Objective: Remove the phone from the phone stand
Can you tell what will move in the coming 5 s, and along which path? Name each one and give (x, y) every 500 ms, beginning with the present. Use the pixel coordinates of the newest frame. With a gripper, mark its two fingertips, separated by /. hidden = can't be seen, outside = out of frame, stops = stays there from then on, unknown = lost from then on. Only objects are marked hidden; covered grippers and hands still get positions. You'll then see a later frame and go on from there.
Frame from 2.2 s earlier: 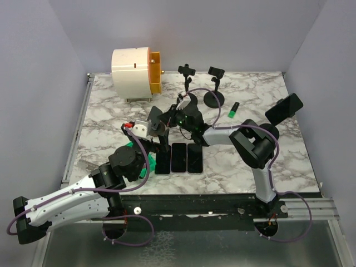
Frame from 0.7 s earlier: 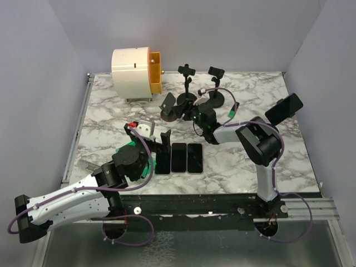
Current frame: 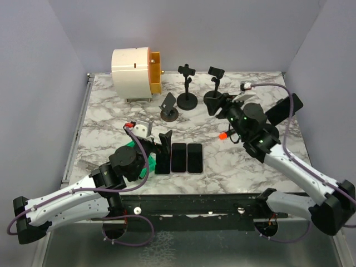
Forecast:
robot's left gripper: (149, 124)/(171, 130) (155, 125)/(177, 133) (162, 127)/(183, 136) (209, 112)/(226, 124) (245, 108)/(256, 118) (254, 108)/(263, 114) (262, 110)/(268, 113) (267, 111)/(271, 114) (269, 116)/(272, 118) (272, 115)/(274, 116) (273, 114)/(273, 115)
robot's right gripper: (207, 98)/(217, 98) (239, 107)/(253, 110) (242, 121)/(254, 124) (274, 130)/(286, 127) (277, 133)/(290, 130) (276, 135)/(290, 132) stops

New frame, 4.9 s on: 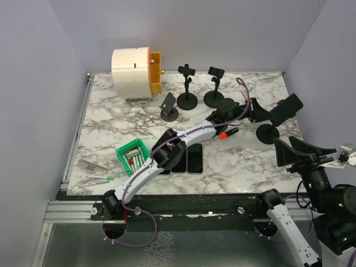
black phone: (285, 110) (286, 111) (281, 114) (270, 117) (255, 122) (240, 127) (236, 134) (233, 137) stops
black clamp phone stand with round base: (275, 123) (275, 124) (268, 127) (259, 131) (245, 136) (232, 142) (229, 148) stops
robot's left gripper: (272, 114)/(273, 115) (273, 116)/(273, 116) (269, 118)/(269, 118) (261, 118)/(261, 118) (238, 128)/(238, 128) (229, 135)/(229, 135) (227, 143)/(227, 143) (224, 145)/(224, 145) (221, 142)/(224, 143) (209, 134)/(217, 137) (214, 132)/(220, 138)
robot's right gripper: (276, 137)/(290, 135) (279, 137)/(292, 135) (282, 138)/(296, 135) (282, 137)/(296, 134) (272, 130)/(284, 126) (266, 125)/(277, 121) (263, 125)/(273, 121) (262, 125)/(273, 121) (262, 125)/(273, 122) (262, 129)/(272, 126) (258, 133)/(268, 130)

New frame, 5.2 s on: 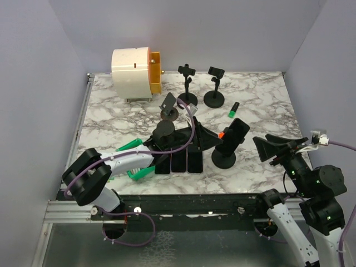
robot's left gripper: (218, 134)/(222, 139) (221, 137)/(223, 139) (224, 139)/(224, 139) (224, 142)/(224, 142) (225, 143)/(225, 143) (226, 143)/(226, 143) (224, 143)/(224, 143) (219, 146)/(221, 148) (212, 142)/(218, 145) (190, 123)/(204, 128) (178, 113)/(197, 119)
robot's right gripper: (255, 136)/(266, 133) (254, 138)/(265, 136) (253, 138)/(263, 136) (244, 134)/(257, 135) (242, 127)/(256, 130) (238, 125)/(254, 127) (238, 115)/(254, 117) (233, 108)/(250, 110) (242, 112)/(261, 114) (251, 115)/(271, 115) (226, 101)/(247, 101)

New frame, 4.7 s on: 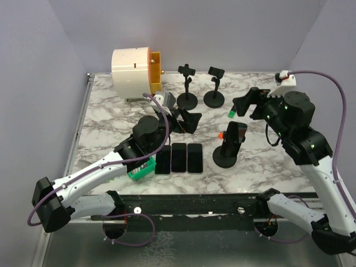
black phone: (234, 139) (234, 139) (234, 139) (234, 139) (234, 139) (234, 139) (233, 139) (230, 137) (226, 136) stops
black clamp phone stand with round base: (228, 150) (228, 150) (228, 150) (228, 150) (228, 150) (228, 150) (228, 149) (226, 148) (223, 147) stops
robot's left gripper: (182, 110)/(201, 114) (174, 120)/(192, 127) stops
robot's right gripper: (235, 99)/(254, 99) (215, 124)/(239, 123) (228, 132)/(252, 135) (226, 127)/(250, 130) (226, 124)/(249, 128) (226, 124)/(248, 128) (226, 125)/(246, 128) (223, 126)/(241, 126) (217, 126)/(235, 124) stops

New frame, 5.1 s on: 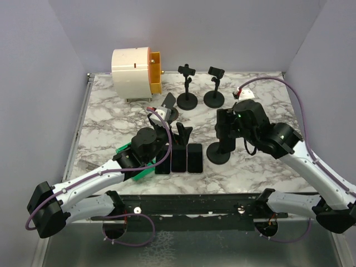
robot's left gripper: (173, 120)/(192, 127) (173, 121)/(192, 128) (174, 122)/(193, 129) (174, 122)/(193, 129) (175, 123)/(193, 129) (175, 123)/(194, 130) (176, 123)/(194, 130) (176, 123)/(194, 130) (176, 123)/(194, 130) (176, 123)/(195, 130) (187, 126)/(202, 135)
robot's right gripper: (217, 127)/(239, 123) (220, 121)/(240, 115) (219, 118)/(239, 108) (221, 122)/(241, 114) (219, 125)/(237, 118) (218, 126)/(236, 120) (216, 127)/(233, 121) (216, 127)/(232, 122) (216, 128)/(233, 122) (217, 127)/(231, 123) (223, 125)/(238, 122)

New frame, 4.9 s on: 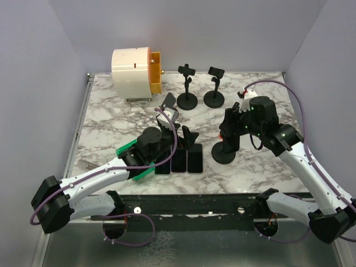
robot's left gripper: (182, 125)/(199, 133) (207, 136)/(219, 146) (215, 130)/(226, 139) (217, 127)/(226, 133) (221, 128)/(226, 131) (224, 130)/(224, 130) (216, 130)/(226, 138) (218, 129)/(225, 136) (221, 130)/(226, 136) (224, 132)/(227, 136) (224, 132)/(226, 135)

